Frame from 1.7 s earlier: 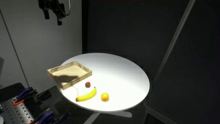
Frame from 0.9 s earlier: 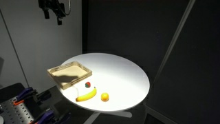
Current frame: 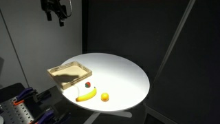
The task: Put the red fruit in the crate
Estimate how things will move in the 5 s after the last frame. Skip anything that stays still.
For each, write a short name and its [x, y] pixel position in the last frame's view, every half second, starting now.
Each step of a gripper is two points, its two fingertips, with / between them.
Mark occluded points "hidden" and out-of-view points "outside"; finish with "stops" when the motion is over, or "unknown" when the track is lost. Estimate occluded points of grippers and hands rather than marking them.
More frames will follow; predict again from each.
gripper: [61, 27]/[50, 21] [71, 33]/[62, 29] [77, 42]/[69, 39] [84, 49]/[75, 45] [86, 58]/[78, 53] [86, 58]/[77, 53] [86, 58]/[77, 53] [86, 60]/[77, 55] [86, 64]/[78, 59] [88, 68]/[80, 63] [89, 73]/[81, 68]

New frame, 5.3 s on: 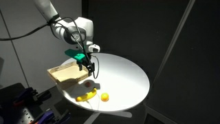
gripper: [89, 76]/[81, 71] [88, 77]/[80, 73] [88, 79]/[80, 74] [89, 80]/[81, 75] [89, 80]/[81, 75] [88, 81]/[80, 76] [90, 81]/[81, 77] [91, 82]/[82, 78] [92, 83]/[83, 79] stops

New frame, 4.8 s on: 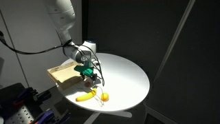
red strawberry: [88, 84] [88, 84] [88, 84] [88, 84] [89, 84] [90, 82] [90, 78] [86, 73] [80, 71] [77, 71] [77, 71]
gripper: [92, 84]/[84, 80] [92, 84]/[84, 81] [93, 85]/[84, 81] [93, 85]/[84, 81] [90, 85]/[86, 83] [92, 83]/[88, 81] [93, 78]/[89, 77] [88, 73]/[84, 72] [82, 72]/[78, 70] [79, 71]/[75, 70] [79, 71]/[75, 70]

